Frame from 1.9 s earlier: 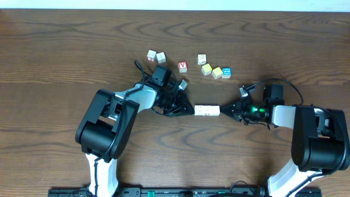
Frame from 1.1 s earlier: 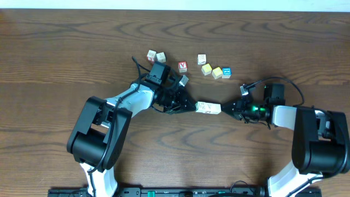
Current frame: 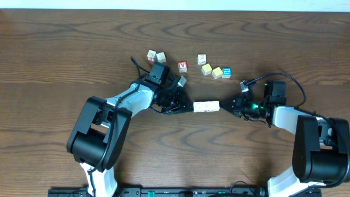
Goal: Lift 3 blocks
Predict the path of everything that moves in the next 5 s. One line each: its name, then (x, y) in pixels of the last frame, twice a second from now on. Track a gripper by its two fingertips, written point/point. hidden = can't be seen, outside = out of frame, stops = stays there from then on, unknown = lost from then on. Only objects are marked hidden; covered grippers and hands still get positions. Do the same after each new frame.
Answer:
white wooden block: (198, 107) (195, 107) (194, 108) (196, 107) (196, 107) (197, 106) (197, 106) (197, 105) (197, 102) stops
white block with ball picture: (206, 106) (203, 105) (202, 106) (204, 107) (204, 107) (205, 106) (206, 106) (206, 104) (206, 101) stops
white wooden block: (215, 106) (212, 104) (211, 105) (213, 106) (213, 106) (214, 105) (215, 105) (214, 102) (215, 100) (215, 98) (215, 97)
robot's right gripper: (219, 104)/(219, 104) (216, 101)/(216, 101) (215, 102)/(215, 102) (217, 103)/(217, 103) (217, 103)/(217, 103) (218, 103)/(218, 103) (218, 103)/(218, 103) (218, 101)/(218, 101) (218, 97)/(218, 97) (219, 93)/(219, 93) (219, 93)/(219, 93)

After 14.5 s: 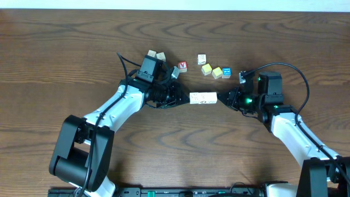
white wooden block: (194, 98) (194, 98) (194, 98) (194, 98) (194, 99) (194, 99) (194, 100) (195, 102) (194, 103) (194, 105) (194, 107)
white block with ball picture: (203, 98) (203, 98) (203, 98) (203, 98) (203, 99) (203, 99) (203, 101) (203, 102) (203, 103) (202, 105) (202, 107)
white wooden block: (212, 98) (212, 98) (212, 98) (212, 98) (212, 99) (212, 100) (212, 101) (212, 102) (212, 103) (211, 104) (211, 106)
robot's left gripper: (189, 101)/(190, 100) (189, 101)/(190, 100) (189, 101)/(190, 100) (189, 101)/(190, 100) (189, 101)/(190, 101) (189, 102)/(190, 101) (189, 102)/(190, 102) (190, 103)/(190, 103) (189, 104)/(190, 104) (188, 105)/(189, 105) (189, 108)/(190, 108)

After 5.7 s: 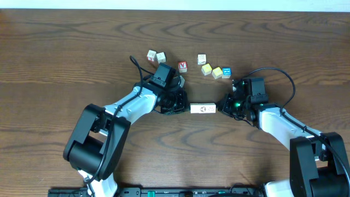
robot's left gripper: (189, 109)/(190, 109) (189, 110)/(190, 110) (189, 110)/(190, 109) (189, 110)/(190, 109) (189, 109)/(190, 109) (188, 109)/(189, 109) (188, 109)/(189, 109) (188, 109)/(189, 109) (188, 110)/(188, 110) (171, 105)/(172, 104) (138, 108)/(157, 104)
robot's right gripper: (215, 105)/(215, 105) (215, 105)/(215, 105) (215, 106)/(215, 106) (216, 107)/(216, 107) (215, 107)/(215, 107) (215, 107)/(215, 107) (215, 107)/(215, 107) (216, 107)/(216, 107) (216, 107)/(216, 107) (227, 112)/(227, 112) (227, 122)/(250, 129)

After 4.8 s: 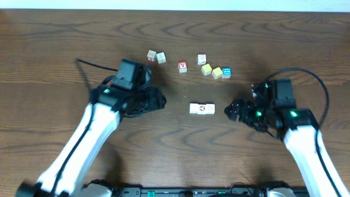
robot's left gripper: (148, 105)/(165, 100) (126, 113)/(146, 108) (123, 112)/(144, 107) stops
robot's right gripper: (225, 111)/(246, 119) (230, 139)/(254, 144) (231, 142)/(255, 148) (232, 141)/(256, 147) (240, 119)/(268, 116) (244, 115)/(273, 109) (245, 112)/(274, 108) (250, 112)/(279, 112) stops

